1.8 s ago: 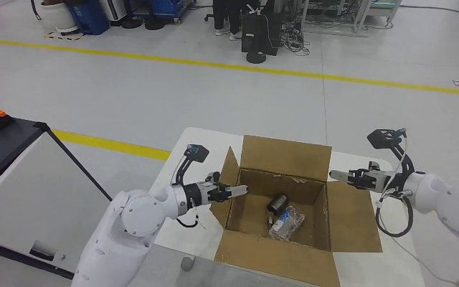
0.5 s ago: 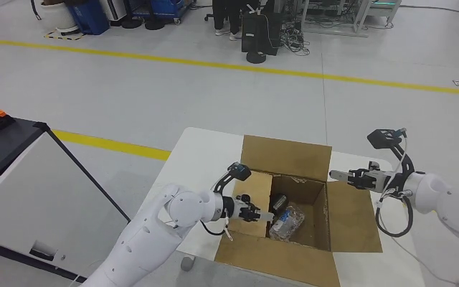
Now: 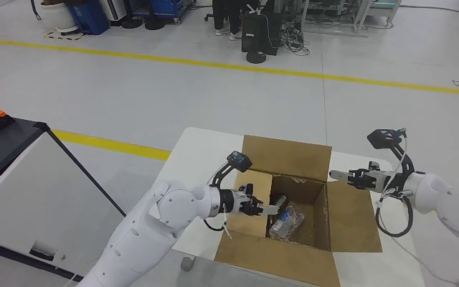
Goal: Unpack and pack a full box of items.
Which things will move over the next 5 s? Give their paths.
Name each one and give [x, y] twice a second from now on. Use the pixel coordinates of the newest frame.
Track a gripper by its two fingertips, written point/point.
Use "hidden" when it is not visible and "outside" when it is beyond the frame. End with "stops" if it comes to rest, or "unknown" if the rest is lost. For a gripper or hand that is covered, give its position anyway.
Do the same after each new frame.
left gripper: [278, 210]/[250, 189] [253, 193]/[224, 173] [243, 187]/[212, 168] [231, 174]/[200, 160] [215, 159]/[184, 152] [209, 154]/[179, 150] stops
right gripper: [330, 174]/[352, 181] [346, 167]/[370, 174] [356, 165]/[385, 178] [375, 169]/[403, 192] [384, 185]/[406, 215] [373, 192]/[390, 221] [353, 189]/[372, 215] [332, 185]/[354, 209] [311, 181]/[337, 203] [300, 185]/[330, 205] [307, 180]/[335, 199]

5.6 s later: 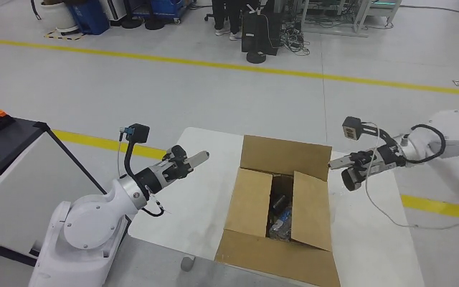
left gripper: [209, 154]/[179, 150] [209, 154]/[179, 150] [208, 163]/[179, 160] [215, 200]/[187, 199] [221, 226]/[194, 238] [222, 234]/[196, 257] [225, 238]/[202, 267] [232, 233]/[214, 266] [238, 214]/[222, 245] [243, 194]/[230, 225] [248, 183]/[234, 211]
right gripper: [328, 165]/[349, 185] [373, 163]/[383, 189] [380, 164]/[389, 191] stops

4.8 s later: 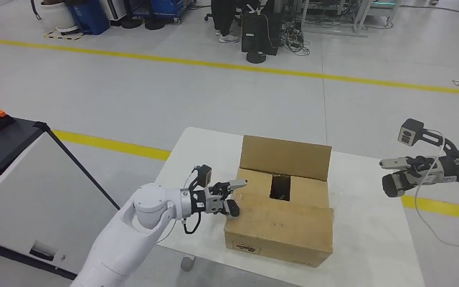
right gripper: [380, 164]/[389, 191] [376, 160]/[387, 185] [375, 160]/[383, 181] [377, 149]/[381, 175] [370, 117]/[369, 155] [359, 109]/[362, 149] [353, 112]/[359, 151] [345, 132]/[354, 161] [340, 139]/[353, 161] [337, 142]/[352, 157] [321, 158]/[339, 158]

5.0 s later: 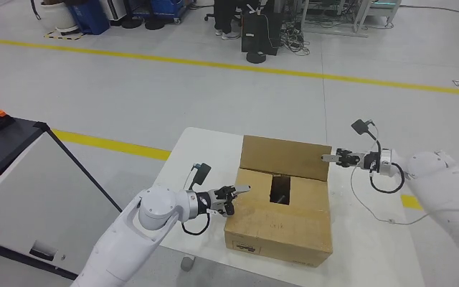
right gripper: [321, 158]/[339, 158] [315, 157]/[331, 150] [316, 162]/[332, 150] [317, 163]/[332, 151] [318, 165]/[332, 153] [321, 176]/[332, 162] [330, 187]/[337, 168] [341, 174]/[349, 157] [340, 145]/[354, 135] [328, 147]/[349, 134] [324, 155]/[347, 133]

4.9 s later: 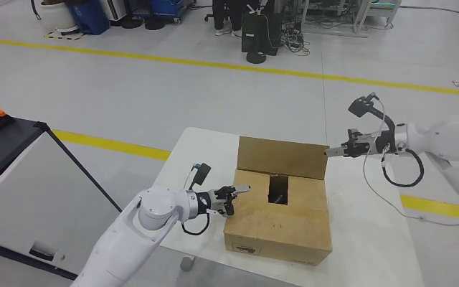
brown cardboard box: [279, 203] [279, 203] [279, 203] [279, 203] [279, 203] [279, 203] [279, 203] [279, 203] [279, 204] [278, 207] [278, 214]
right gripper: [325, 153]/[349, 133] [319, 164]/[336, 133] [309, 150]/[326, 128] [302, 143]/[320, 127] [300, 139]/[318, 126] [297, 136]/[315, 125] [298, 132]/[317, 122] [302, 131]/[322, 123] [299, 138]/[318, 137] [302, 145]/[318, 151] [305, 169]/[319, 179]

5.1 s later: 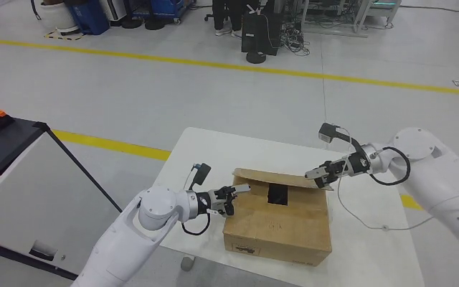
left gripper: [250, 188]/[231, 212] [250, 188]/[231, 212] [251, 186]/[232, 210] [251, 184]/[233, 208] [252, 181]/[234, 206] [253, 178]/[235, 203] [253, 176]/[236, 201] [255, 177]/[238, 201] stops
right gripper: [306, 175]/[320, 185] [299, 184]/[316, 194] [296, 187]/[313, 198] [294, 186]/[311, 199] [295, 183]/[311, 197] [300, 177]/[314, 192] [305, 171]/[318, 187] [323, 180]/[340, 194] [329, 183]/[342, 202] [345, 184]/[351, 210] [365, 183]/[365, 217]

